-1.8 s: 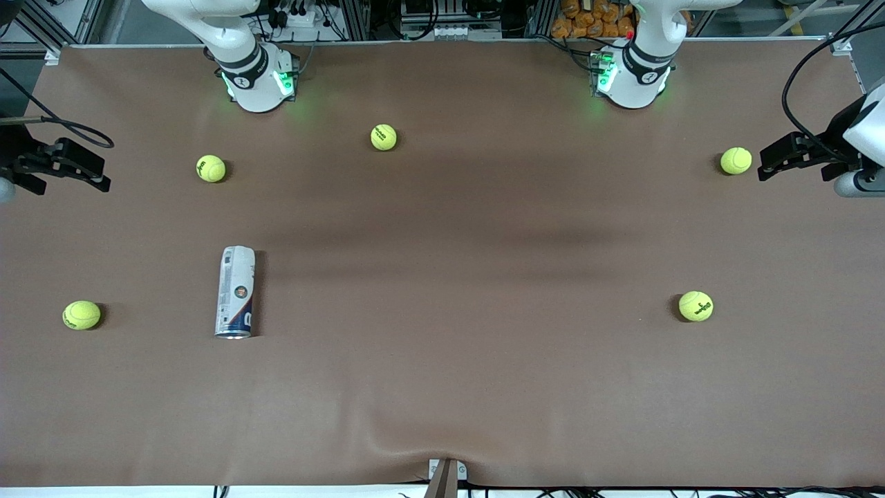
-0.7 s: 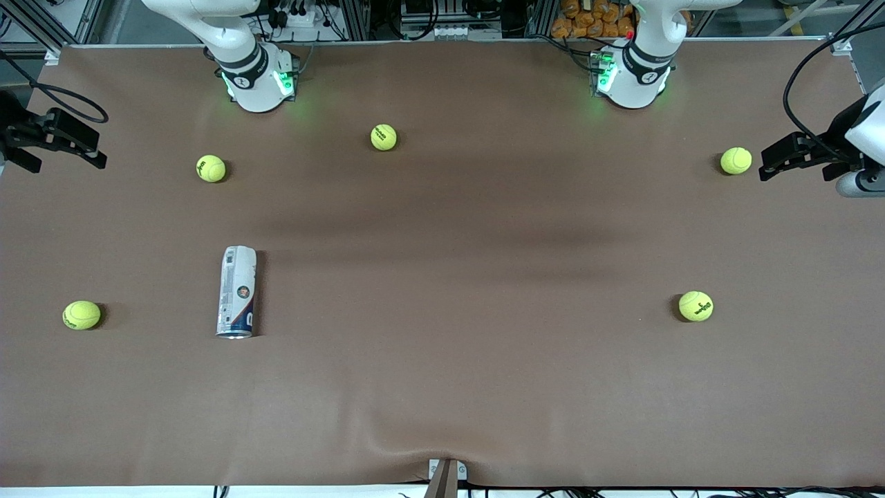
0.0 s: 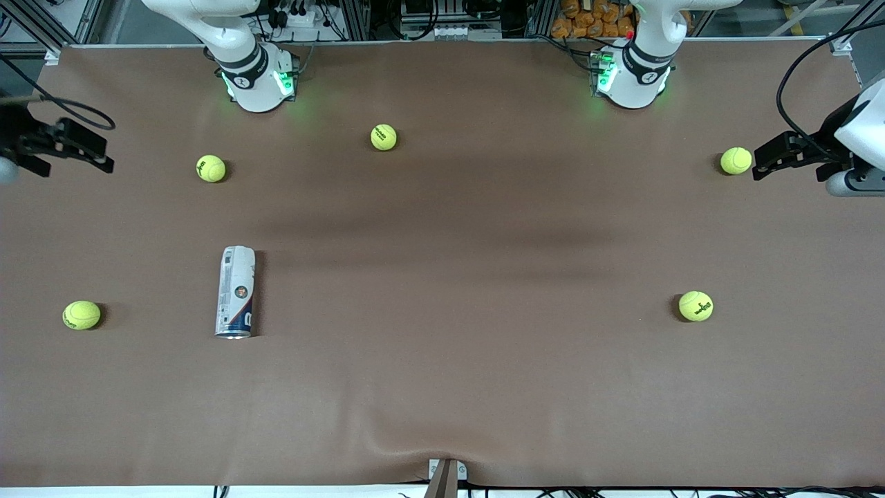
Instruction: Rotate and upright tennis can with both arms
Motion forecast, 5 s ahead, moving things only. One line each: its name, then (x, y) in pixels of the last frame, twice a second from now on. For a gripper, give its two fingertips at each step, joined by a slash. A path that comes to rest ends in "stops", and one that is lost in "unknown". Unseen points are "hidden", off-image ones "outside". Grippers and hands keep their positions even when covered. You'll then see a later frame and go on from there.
white and blue tennis ball can: (236, 292) (236, 292) (236, 292) (236, 292) (236, 292) (235, 292) (234, 292) (233, 292) (238, 295) (269, 290) (353, 266)
robot's right gripper: (51, 170)/(109, 167) (114, 209)/(163, 205) (172, 258)/(214, 254) (192, 277)/(230, 274) (208, 285)/(244, 282) (211, 287)/(247, 284) (214, 290)/(249, 288) (215, 291)/(248, 288) (225, 294)/(250, 292) (251, 290)/(278, 283) (338, 268)/(360, 250)

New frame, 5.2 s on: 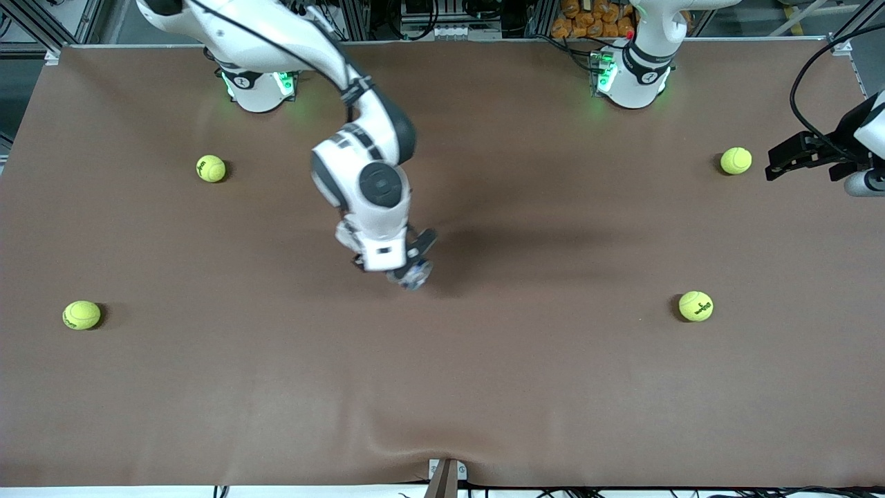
white and blue tennis ball can: (389, 256) (413, 244) (423, 253) (425, 264) stops
robot's left gripper: (770, 176)/(829, 175) (767, 179)/(824, 178) (739, 196)/(790, 197) (698, 206)/(740, 208) (659, 220)/(688, 223) (630, 239)/(646, 243) (606, 246)/(615, 249) (563, 256)/(573, 256) (527, 255)/(536, 257) (496, 260)/(506, 263) (478, 261)/(487, 264)
robot's right gripper: (370, 263)/(388, 242) (411, 255)/(414, 229) (418, 268)/(418, 238) (418, 269)/(420, 234) (343, 249)/(359, 209) (136, 291)/(191, 255) (26, 266)/(92, 252) (59, 231)/(110, 235) (66, 214)/(115, 218) (48, 213)/(103, 217) (23, 202)/(84, 205)

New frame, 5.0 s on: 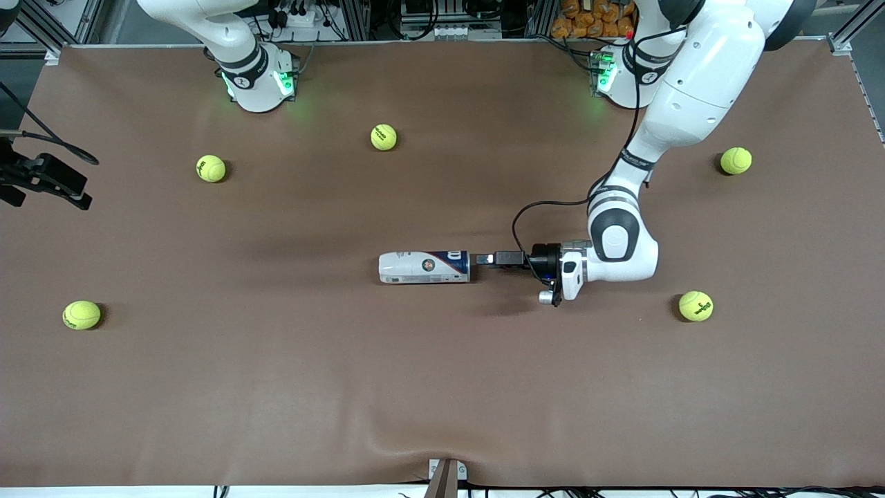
white and blue tennis ball can: (425, 267) (425, 267) (424, 267) (423, 270) (422, 273) (415, 266) (426, 260) (446, 245) (456, 231) stops
robot's left gripper: (477, 261)/(487, 264) (467, 259)/(476, 262) (456, 261)/(465, 264) (457, 265)/(457, 265) (451, 273)/(451, 273) (442, 265)/(443, 265) (433, 252)/(435, 252) (445, 235)/(448, 235) (443, 221)/(445, 220) stops
robot's right gripper: (23, 202)/(85, 205) (12, 197)/(77, 200) (19, 196)/(79, 197) (12, 187)/(72, 184) (30, 188)/(90, 183) (23, 188)/(84, 183) (26, 188)/(86, 183) (21, 188)/(83, 183) stops

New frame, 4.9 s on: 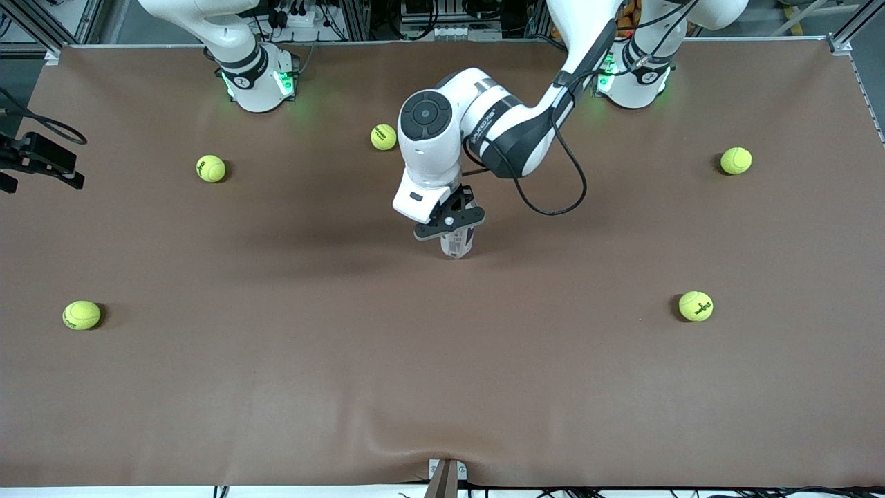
robot's left gripper: (441, 217)/(443, 217) (440, 219)/(442, 218) (441, 220)/(443, 220) (441, 221)/(444, 220) (431, 224)/(454, 217) (417, 223)/(459, 212) (461, 231)/(507, 218) (539, 255)/(588, 240) (629, 266)/(680, 254) (712, 259)/(766, 252) (741, 225)/(794, 217)

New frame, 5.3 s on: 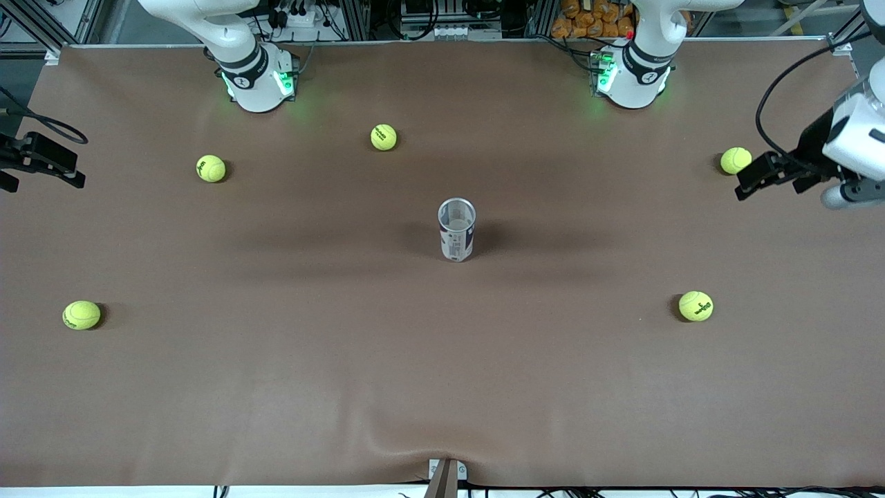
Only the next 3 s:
robot's left gripper: (740, 196)/(793, 188) (781, 200)/(836, 191) (794, 206)/(853, 198) stops

